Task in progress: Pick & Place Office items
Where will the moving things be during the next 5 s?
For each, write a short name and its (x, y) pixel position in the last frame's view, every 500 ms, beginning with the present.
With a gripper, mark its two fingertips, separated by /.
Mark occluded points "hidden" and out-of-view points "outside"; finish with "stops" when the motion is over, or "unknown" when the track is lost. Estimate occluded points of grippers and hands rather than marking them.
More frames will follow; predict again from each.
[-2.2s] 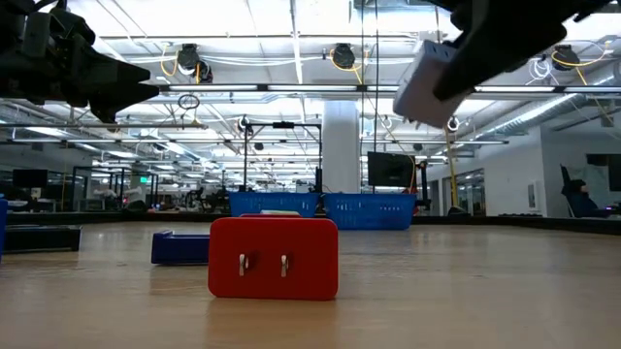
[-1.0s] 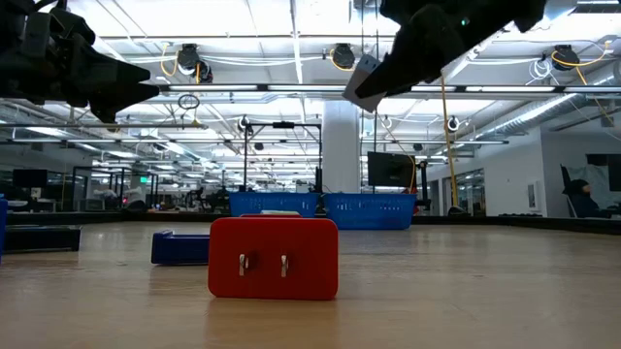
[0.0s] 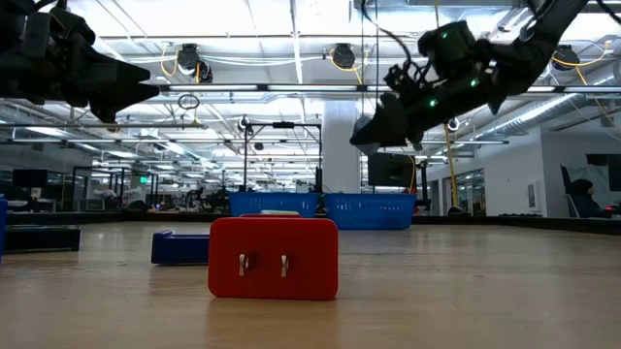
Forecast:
white plug adapter: (366, 135) (369, 151) (373, 175) (373, 183) (373, 183) hidden hidden hidden hidden hidden hidden
robot's right gripper: (352, 151)/(363, 155) (359, 172)/(372, 174) (360, 192)/(373, 192) (360, 199)/(373, 198) (359, 198)/(373, 197) (355, 192)/(371, 193) (348, 184)/(364, 187) (328, 161)/(341, 167) (319, 126)/(320, 142) outside/(325, 17) outside/(305, 28)

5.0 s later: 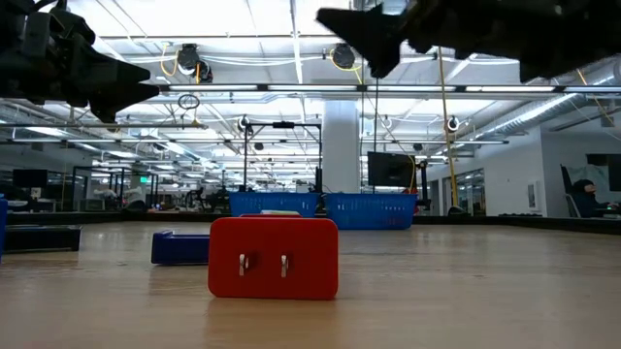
green and white round charger: (280, 230) (280, 230) (280, 230) (299, 230) (310, 230) stops
robot's right gripper: outside/(305, 28) (259, 174)/(263, 175) (265, 221)/(272, 218) (279, 238)/(288, 235) (300, 248)/(304, 242) (304, 193)/(307, 199) (309, 191)/(307, 196) (302, 221)/(304, 212) (301, 233)/(304, 223) stops

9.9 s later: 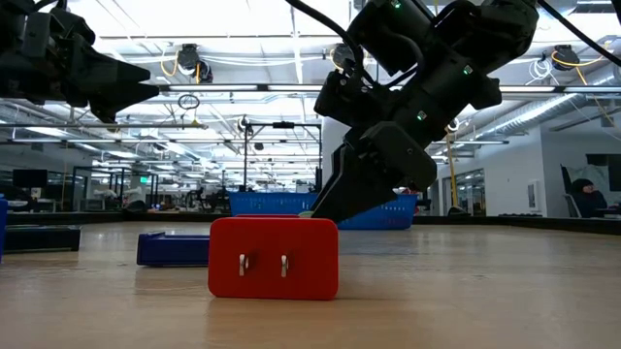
green and white round charger: (311, 230) (311, 230) (295, 210) (279, 180) (270, 103) (288, 36) hidden hidden hidden (258, 0) (258, 25)
robot's right gripper: (305, 233)/(306, 227) (305, 233)/(306, 228) (291, 219)/(292, 216) (266, 179)/(266, 183) (260, 93)/(252, 114) outside/(273, 34) outside outside outside outside (241, 61)/(242, 82)

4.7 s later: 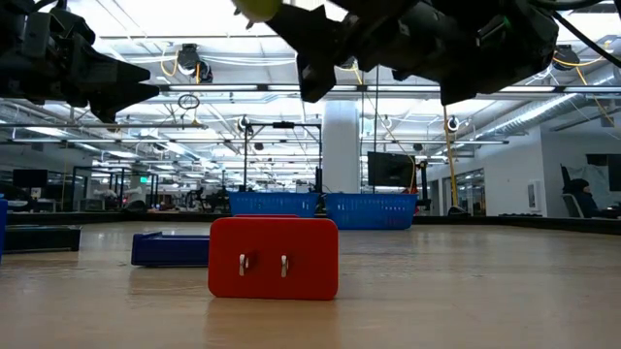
green and white round charger: (258, 0) (258, 41) (257, 82) (257, 123) (294, 143) (341, 165) (379, 179) (396, 188) (396, 188) hidden hidden
robot's right gripper: outside/(245, 15) (245, 100)/(250, 114) (246, 106)/(252, 119) (256, 125)/(263, 134) (292, 146)/(300, 151) (343, 164)/(350, 165) (378, 183)/(386, 181) (391, 192)/(399, 190) (390, 192)/(398, 189) (389, 192)/(398, 188) (365, 178)/(375, 177)

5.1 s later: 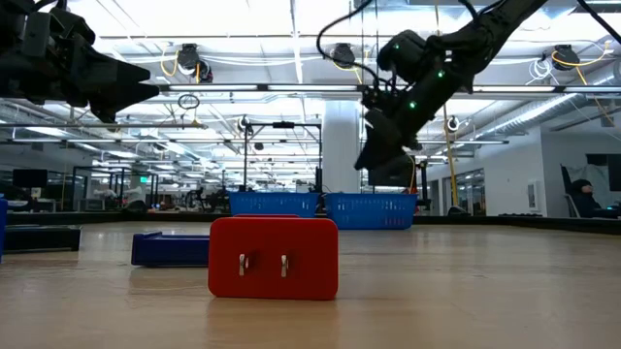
robot's right gripper: (356, 171)/(365, 172) (325, 139)/(331, 146) (315, 108)/(317, 122) (356, 38)/(336, 72) outside outside outside outside/(348, 12) (295, 22)/(294, 59) (278, 183)/(282, 189) (271, 233)/(274, 223)

